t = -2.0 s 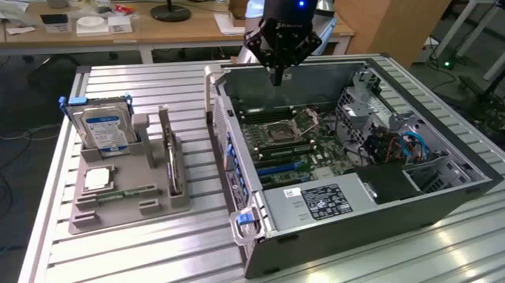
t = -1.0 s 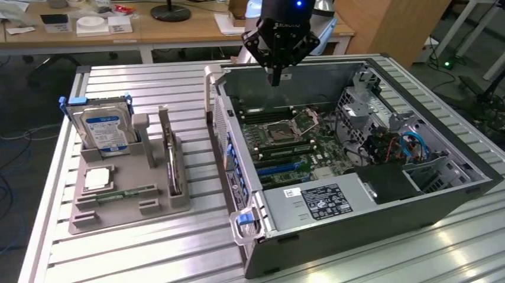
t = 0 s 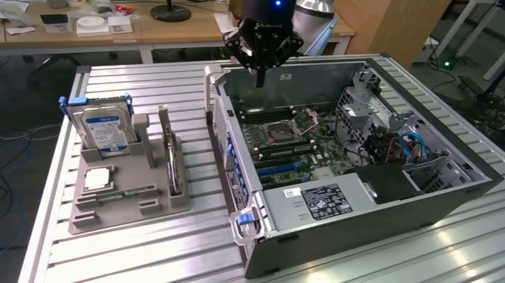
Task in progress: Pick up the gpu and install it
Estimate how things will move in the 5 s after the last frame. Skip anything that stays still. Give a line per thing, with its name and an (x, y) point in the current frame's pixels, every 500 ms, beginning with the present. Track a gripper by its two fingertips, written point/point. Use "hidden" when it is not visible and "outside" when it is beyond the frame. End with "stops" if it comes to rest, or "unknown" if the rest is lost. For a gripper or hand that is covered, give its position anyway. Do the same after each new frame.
gripper: (258, 84)/(258, 84) (244, 86)/(244, 86) (232, 87)/(232, 87) (219, 88)/(219, 88) (206, 89)/(206, 89) (192, 91)/(192, 91) (178, 92)/(178, 92) (164, 93)/(163, 93) (150, 95)/(150, 95) stops

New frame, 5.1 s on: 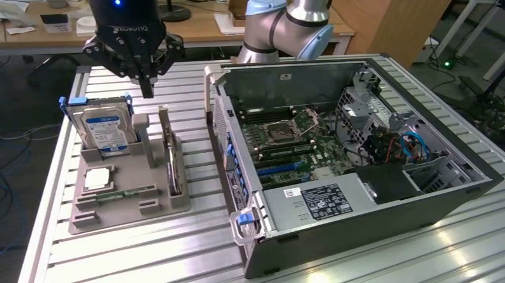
gripper: (148, 95)/(148, 95) (148, 95)/(148, 95) (148, 95)/(148, 95) (153, 95)/(144, 95) (160, 94)/(136, 95) (164, 93)/(132, 95) (164, 95)/(132, 98) (165, 99)/(133, 102) (165, 102)/(133, 106) (166, 105)/(134, 109) (166, 107)/(134, 112)

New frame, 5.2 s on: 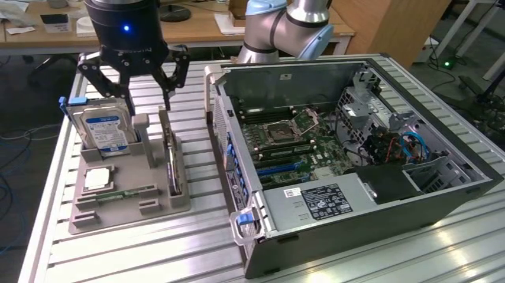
gripper: (166, 108)/(134, 112) (166, 109)/(134, 113) (167, 113)/(135, 118) (168, 119)/(136, 124) (173, 122)/(142, 127) (175, 124)/(144, 130) (177, 127)/(146, 132) (178, 129)/(147, 134) (178, 132)/(148, 137) (179, 136)/(149, 141) (179, 139)/(150, 144)

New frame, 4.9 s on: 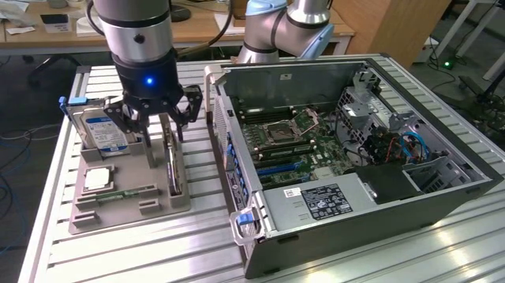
gripper: (179, 139)/(150, 144) (179, 142)/(151, 147) (180, 143)/(152, 148) (180, 145)/(153, 150) (180, 148)/(153, 153) (181, 151)/(154, 156) (181, 153)/(155, 157) (182, 156)/(156, 159) (182, 158)/(157, 161) (183, 160)/(158, 163) (183, 163)/(158, 165)

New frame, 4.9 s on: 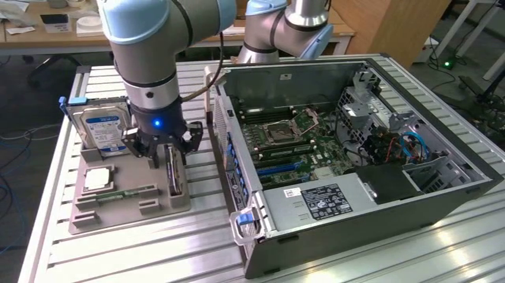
gripper: (183, 162)/(158, 165) (183, 165)/(159, 167) (184, 167)/(159, 170) (184, 168)/(160, 171) (184, 168)/(160, 171) (182, 168)/(162, 171) (180, 169)/(163, 171) (178, 169)/(166, 171) stops

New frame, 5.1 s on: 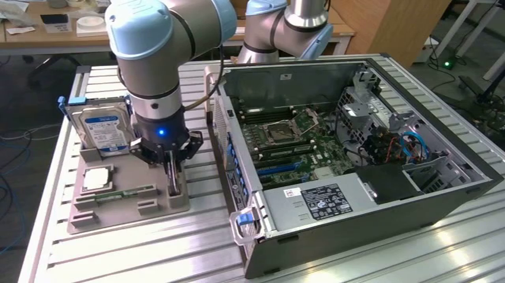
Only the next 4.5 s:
graphics card: (170, 160) (171, 160) (171, 160) (171, 160) (171, 160) (171, 159) (171, 158) (170, 153) (168, 147) (166, 140)
gripper: (178, 170)/(168, 171) (179, 170)/(169, 171) (178, 170)/(169, 171) (178, 170)/(169, 171) (178, 170)/(169, 171) (178, 169)/(169, 170) (178, 166)/(168, 168) (177, 162)/(167, 163) (176, 156)/(166, 157) (175, 150)/(165, 151)

